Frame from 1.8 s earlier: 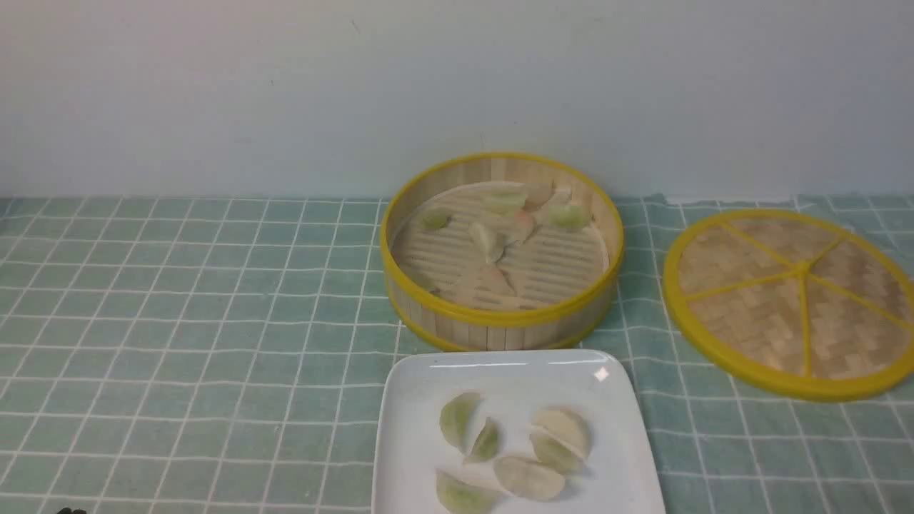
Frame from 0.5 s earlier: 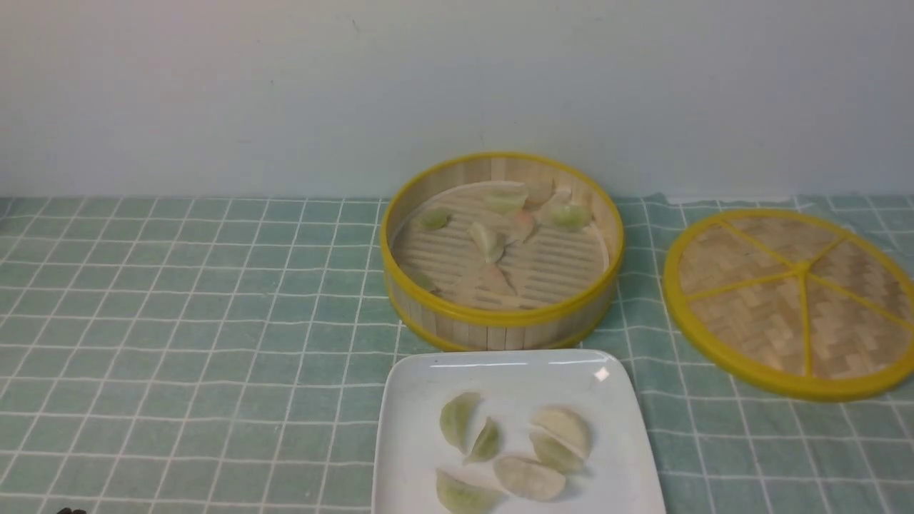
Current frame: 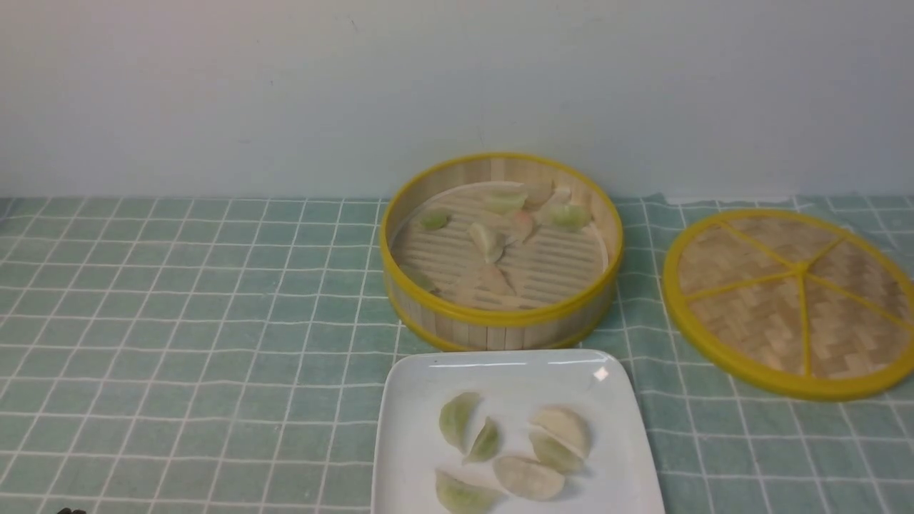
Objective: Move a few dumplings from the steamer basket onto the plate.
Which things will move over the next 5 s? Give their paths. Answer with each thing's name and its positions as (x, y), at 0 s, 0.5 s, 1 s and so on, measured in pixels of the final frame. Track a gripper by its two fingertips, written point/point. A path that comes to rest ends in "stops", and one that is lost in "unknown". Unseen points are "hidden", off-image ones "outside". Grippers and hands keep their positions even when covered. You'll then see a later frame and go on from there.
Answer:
pink dumpling: (494, 280) (494, 280) (494, 280) (494, 280) (490, 253) (526, 363) (523, 416) (511, 423) stops
pale white dumpling: (486, 241) (486, 241) (486, 241) hidden hidden (486, 241) hidden (486, 241) (489, 231) (494, 214) (517, 250)
robot's right gripper: outside (672, 189)/(672, 189) (502, 247)/(505, 245) (478, 267)/(515, 250) (475, 256)/(491, 249) (512, 363)/(530, 353) (479, 380)/(527, 354) (456, 229)/(507, 208) (464, 251)/(505, 236) (464, 190)/(490, 182) (567, 393)/(596, 379)

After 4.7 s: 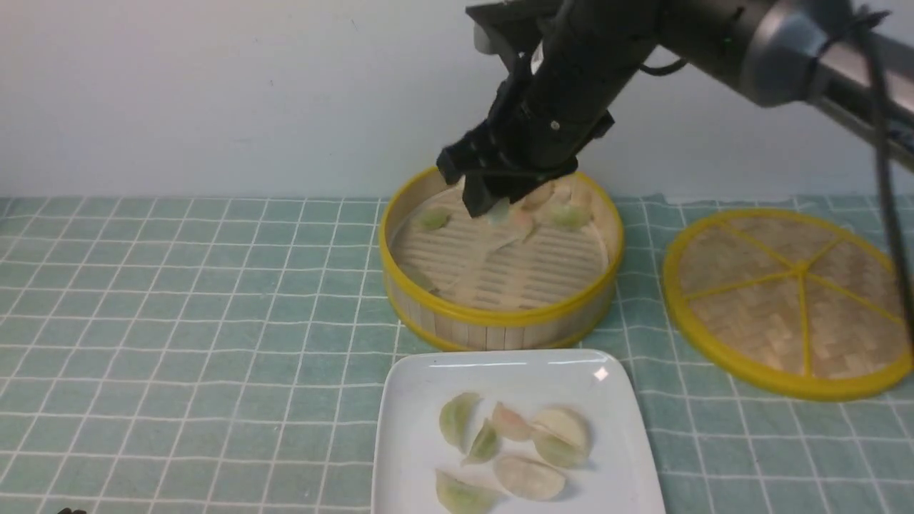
pale white dumpling: (496, 207) (532, 279) (568, 352) (604, 424) stops
robot's right gripper: (472, 201)/(501, 192) (585, 420)/(614, 406) (596, 375)/(643, 350) outside outside outside outside outside outside outside outside

